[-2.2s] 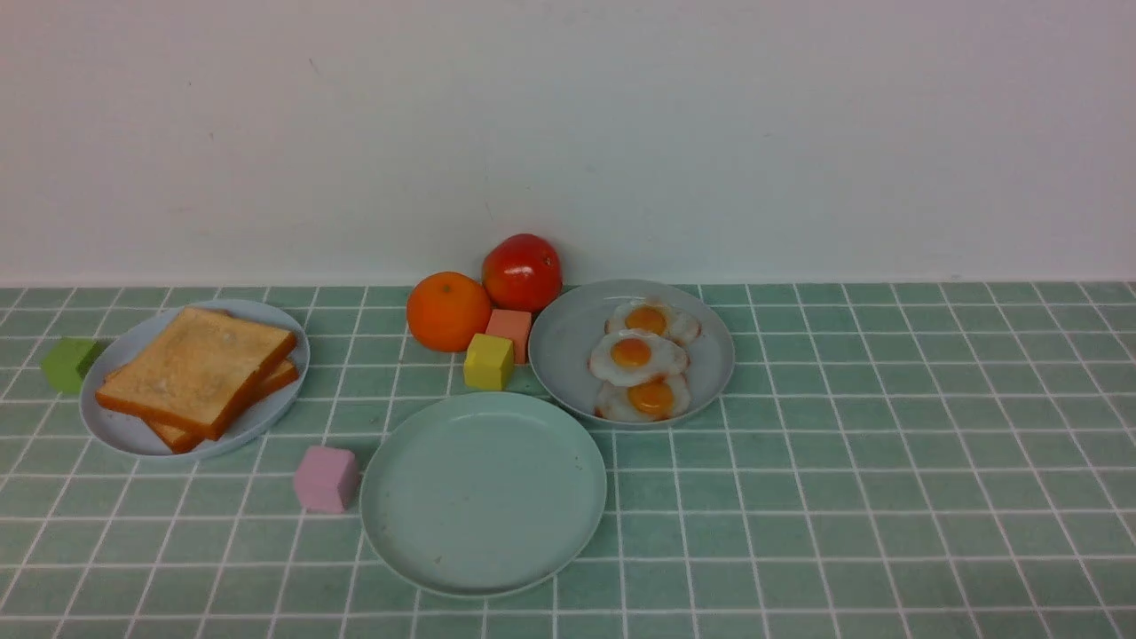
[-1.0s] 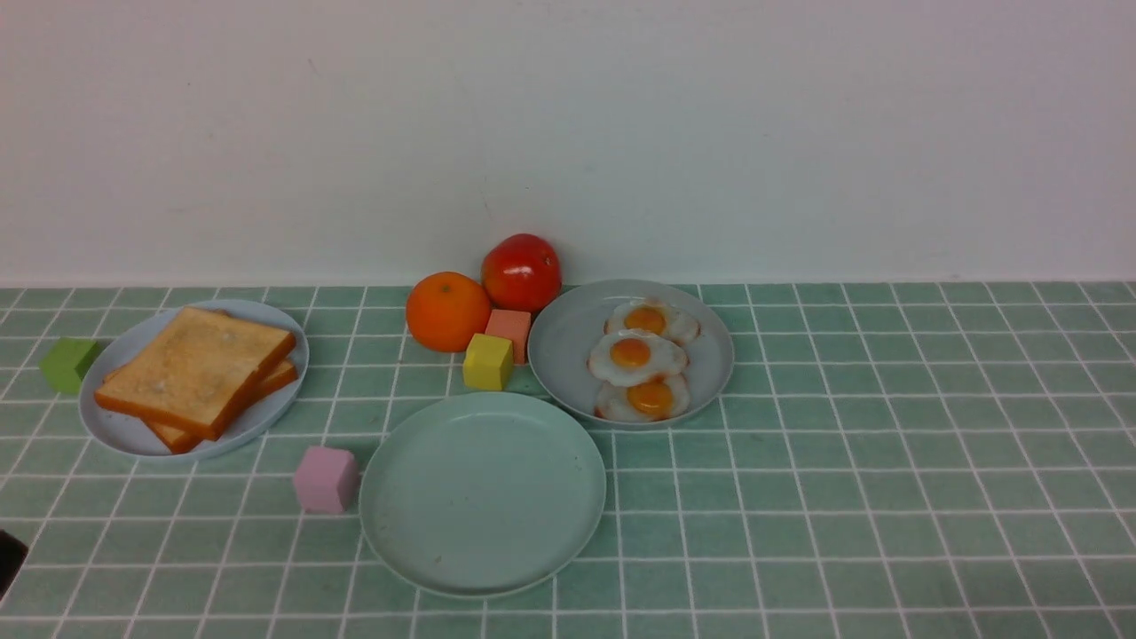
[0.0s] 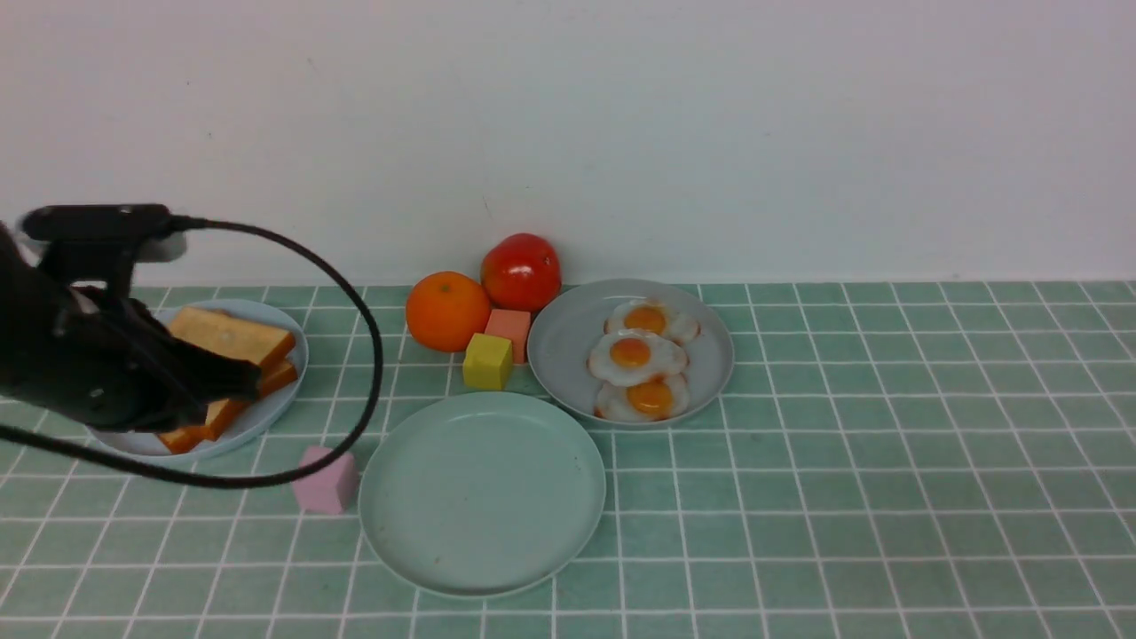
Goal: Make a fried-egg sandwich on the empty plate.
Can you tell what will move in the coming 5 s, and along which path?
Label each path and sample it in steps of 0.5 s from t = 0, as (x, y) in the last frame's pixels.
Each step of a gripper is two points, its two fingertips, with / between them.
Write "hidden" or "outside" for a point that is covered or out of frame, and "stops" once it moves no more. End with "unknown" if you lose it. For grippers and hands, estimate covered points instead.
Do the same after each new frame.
toast slice: (195, 371) (195, 371) (195, 370) (195, 366) (195, 366) (195, 366) (195, 366) (283, 385) (403, 412) (442, 449) (482, 486)
robot's left gripper: (197, 409)/(197, 409) (200, 383)/(245, 398) (220, 392)/(257, 411) (206, 344)/(245, 363) (218, 371)/(265, 396) (206, 356)/(254, 381) (210, 382)/(251, 402) (196, 350)/(208, 356) (411, 424)/(420, 431) (497, 482)/(504, 491) (454, 430)/(527, 495)
robot's right gripper: outside (1066, 533)/(1070, 529) (1040, 577)/(1044, 572) (1036, 580)/(1041, 572) (1035, 578)/(1041, 569) (1033, 573)/(1041, 562) (1022, 600)/(1031, 589) (1019, 601)/(1029, 589) (1018, 599)/(1028, 584) outside/(1035, 626) (972, 572)/(1021, 534)

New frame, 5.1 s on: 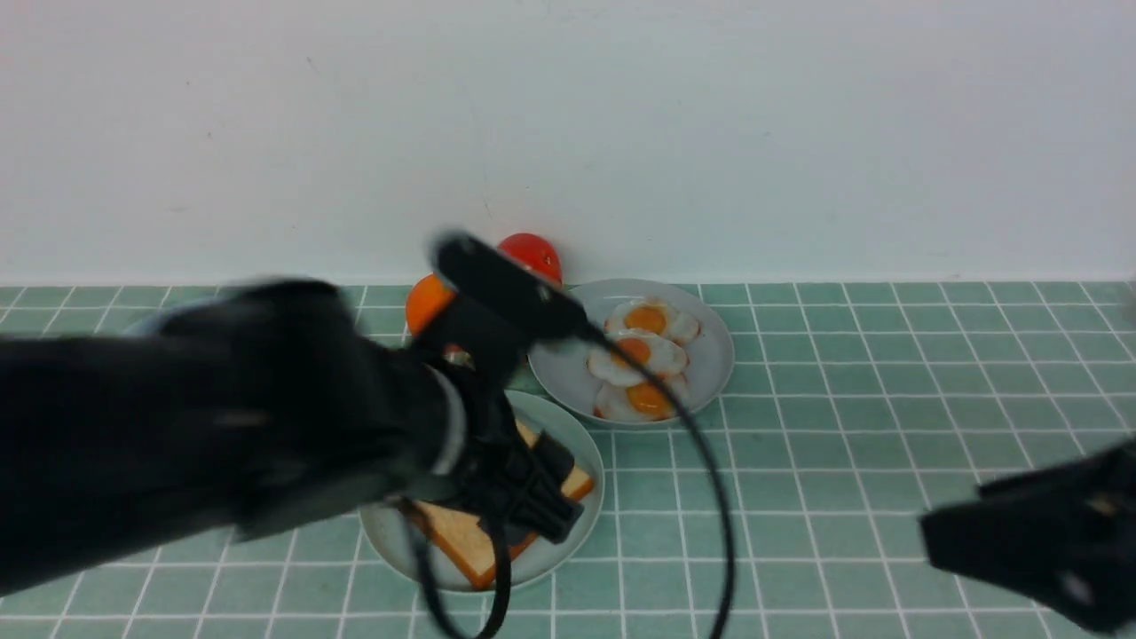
fried egg: (637, 357) (637, 357) (637, 357) (637, 357) (637, 357) (631, 359) (590, 384) (528, 425) (467, 465) (478, 477) (489, 489)
robot's left gripper: (455, 421)/(537, 481) (194, 469)/(194, 469) (174, 470)/(174, 470) (360, 441)/(360, 441) (365, 440)/(365, 440) (365, 440)/(365, 440) (361, 447)/(362, 448) (258, 526)/(261, 527) (158, 478)/(160, 479) (176, 468)/(179, 469) (256, 489)/(261, 491)
robot's right gripper: (931, 544)/(981, 514) (736, 415)/(775, 412) (705, 347)/(741, 362) (665, 335)/(699, 351) (654, 337)/(686, 355) (658, 351)/(677, 362) (665, 333)/(670, 336) (672, 268)/(677, 270) (498, 421)/(504, 423) (512, 442)/(526, 450) (676, 348)/(705, 355)

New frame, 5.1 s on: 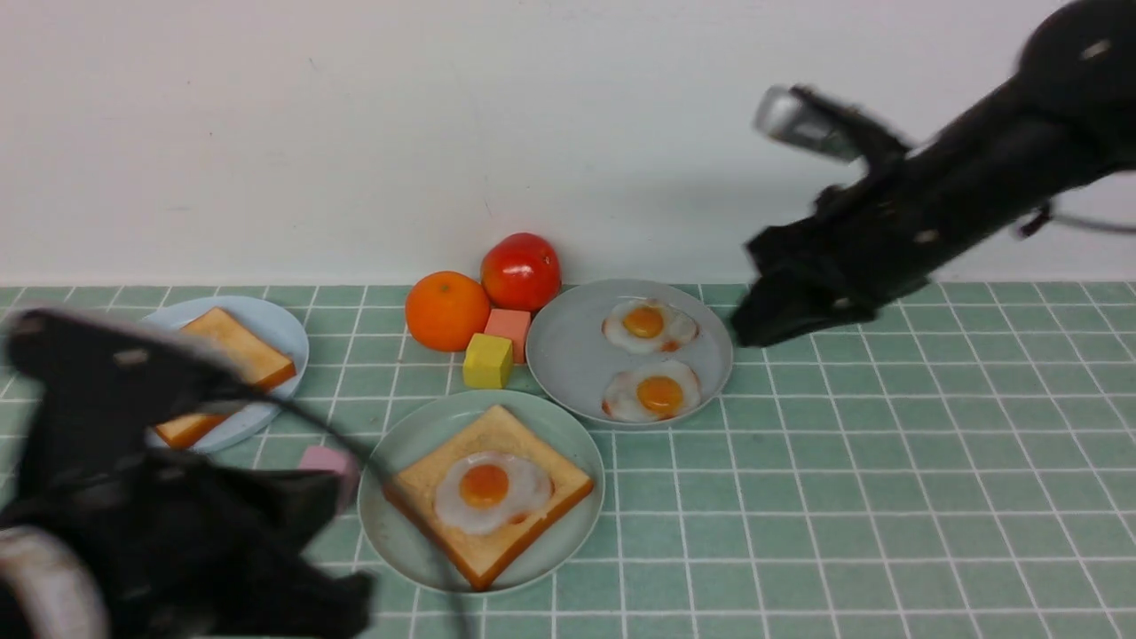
toast slice: (201, 376) (201, 376) (201, 376) (201, 375) (201, 370) (197, 364) (214, 336) (432, 439) (486, 470) (491, 478) (492, 479)
robot's left gripper: (325, 491)/(327, 492) (346, 382)/(347, 382) (220, 389)/(222, 390) (183, 399)/(227, 419) (199, 408)/(225, 422) (205, 410)/(210, 413) (211, 354)/(216, 356) (445, 485)/(449, 489) (490, 506)/(494, 509) (483, 487)/(515, 516) (471, 360)/(486, 367)
robot's right gripper: (741, 334)/(757, 334) (949, 375)/(952, 374) (1019, 382)/(1022, 380) (1001, 431)/(1004, 429) (982, 455)/(986, 453) (986, 469)/(990, 467) (1003, 465)/(1007, 462) (1016, 464)/(1019, 461) (1036, 472)/(1040, 468) (1037, 479)/(1041, 475) (1058, 488)/(1062, 483)

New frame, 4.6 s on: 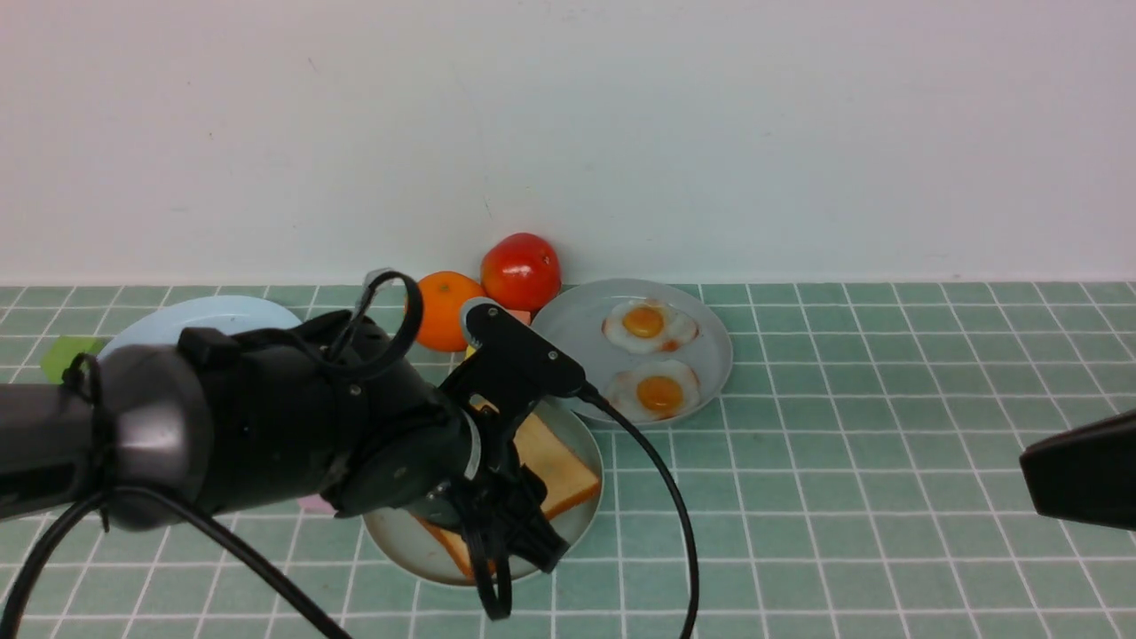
robot's left gripper: (480, 484)/(518, 517) (415, 341)/(415, 341) (182, 545)/(182, 545) (206, 637)/(206, 637) outside outside outside outside outside outside outside
robot's right gripper: (1037, 480)/(1041, 475) (1112, 493)/(1117, 487) outside outside outside outside outside stops

